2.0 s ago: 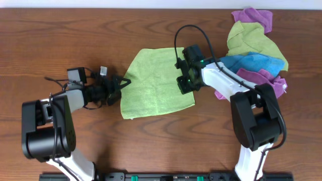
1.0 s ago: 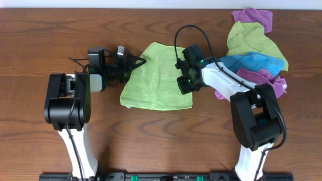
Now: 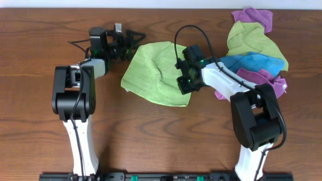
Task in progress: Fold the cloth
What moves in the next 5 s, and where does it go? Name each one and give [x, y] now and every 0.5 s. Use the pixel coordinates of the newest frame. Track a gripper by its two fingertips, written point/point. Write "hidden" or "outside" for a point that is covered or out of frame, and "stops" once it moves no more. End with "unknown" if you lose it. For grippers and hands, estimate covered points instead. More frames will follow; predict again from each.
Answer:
light green cloth: [161, 74] [162, 74] [163, 77] [163, 77] [163, 80] [162, 83] [161, 89] [162, 94] [165, 98] [169, 100] [169, 100]
robot's left gripper: [140, 46]/[145, 34] [138, 37]/[142, 26] [133, 43]/[137, 33] [131, 50]/[136, 39] [135, 58]/[143, 48] [140, 64]/[150, 56] [144, 61]/[155, 54] [145, 57]/[156, 49] [148, 52]/[157, 44] [135, 59]/[144, 49] [153, 58]/[153, 58]
robot's right gripper: [184, 89]/[184, 89] [184, 90]/[184, 90] [176, 72]/[176, 72] [162, 73]/[162, 73] [163, 82]/[163, 82] [164, 87]/[164, 87] [162, 96]/[162, 96] [165, 101]/[165, 101] [167, 105]/[167, 105] [172, 94]/[172, 94] [215, 68]/[215, 68]

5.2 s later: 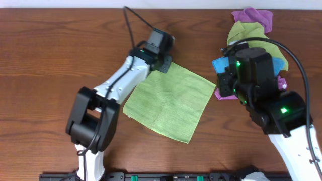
light green cloth: [169, 100] [169, 100] [152, 82] [149, 79] stops
robot's left gripper: [163, 60]/[163, 60] [162, 64]/[163, 64] [125, 55]/[126, 55] [122, 55]/[123, 55] [106, 52]/[107, 52] [117, 101]/[119, 100] [113, 119]/[120, 110] [109, 114]/[120, 101] [111, 113]/[121, 100] [116, 113]/[125, 101] [119, 112]/[125, 102]
robot's right gripper: [226, 70]/[226, 70] [228, 74]/[228, 74] [227, 74]/[227, 74] [204, 64]/[204, 64] [210, 61]/[210, 61] [195, 80]/[202, 79] [192, 90]/[199, 90] [182, 93]/[191, 91] [185, 95]/[195, 95] [184, 96]/[193, 96] [184, 97]/[192, 98]

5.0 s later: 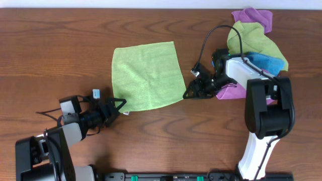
light green cloth: [147, 77] [147, 77] [147, 77] [147, 77] [147, 77] [147, 75] [147, 68] [148, 62] [149, 60] stops
robot's left gripper: [119, 112]/[125, 102] [119, 111]/[125, 102] [118, 108]/[124, 100] [124, 111]/[129, 104] [128, 114]/[128, 114] [127, 111]/[127, 111] [125, 85]/[125, 85] [118, 67]/[119, 67] [111, 55]/[111, 55] [119, 77]/[131, 74] [119, 68]/[133, 64]
robot's right gripper: [184, 97]/[192, 98] [182, 99]/[190, 100] [181, 100]/[189, 100] [178, 99]/[185, 99] [182, 99]/[182, 99] [182, 99]/[182, 99] [181, 78]/[181, 78] [182, 69]/[182, 69] [182, 58]/[182, 58] [183, 60]/[183, 60] [183, 62]/[183, 62]

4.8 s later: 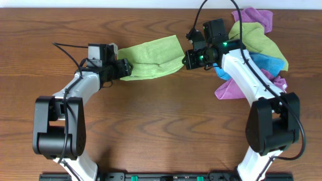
robot's left gripper: [119, 69]/[132, 66] [122, 69]/[134, 64] [127, 71]/[134, 67] [130, 69]/[131, 69] [118, 46]/[118, 45] [120, 47]/[120, 47] [121, 46]/[121, 45] [123, 57]/[123, 57] [122, 64]/[122, 63] [120, 67]/[122, 65] [112, 54]/[120, 49]
robot's right gripper: [183, 62]/[183, 62] [183, 62]/[183, 62] [184, 62]/[184, 62] [184, 61]/[184, 61] [180, 47]/[180, 47] [174, 37]/[174, 37] [177, 40]/[177, 40] [180, 49]/[180, 49] [181, 52]/[181, 52] [180, 52]/[183, 52] [176, 42]/[189, 41]

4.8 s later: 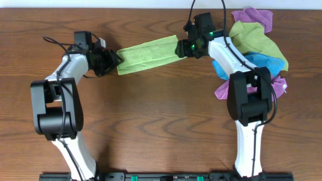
light green cloth: [150, 55] [150, 55] [150, 55] [150, 55] [149, 60] [149, 62] [149, 63] [149, 63] [149, 63] [149, 63] [153, 60]
robot's left gripper: [114, 66]/[123, 60] [114, 37]/[115, 37] [123, 52]/[124, 52] [123, 53]/[125, 52] [123, 57]/[124, 57] [123, 60]/[123, 60] [123, 64]/[124, 63] [124, 64]/[124, 63] [124, 63]/[124, 63] [124, 63]/[124, 63] [128, 65]/[128, 64]
robot's right gripper: [176, 51]/[188, 51] [186, 20]/[186, 20] [178, 42]/[178, 42] [174, 50]/[174, 50] [175, 62]/[175, 62] [175, 64]/[175, 63] [193, 49]/[209, 49] [181, 61]/[192, 64] [176, 59]/[186, 62] [173, 58]/[178, 60] [177, 50]/[177, 50]

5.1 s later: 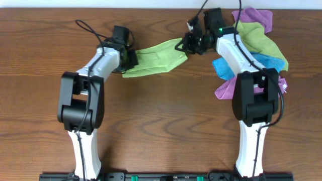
robot's left gripper: [132, 65]/[133, 65] [148, 67]/[148, 67] [142, 58]/[143, 58] [114, 45]/[115, 44] [113, 53]/[113, 53] [111, 52]/[113, 51] [106, 61]/[125, 53] [126, 73]/[141, 63] [133, 70]/[145, 58] [142, 72]/[154, 60] [143, 73]/[146, 70]
robot's right gripper: [175, 47]/[175, 47] [157, 54]/[157, 54] [159, 55]/[159, 55] [156, 55]/[156, 55] [148, 59]/[148, 59] [129, 66]/[137, 63] [162, 43]/[162, 43] [170, 53]/[170, 53] [172, 56]/[172, 56] [163, 60]/[163, 60] [172, 59]/[172, 59]

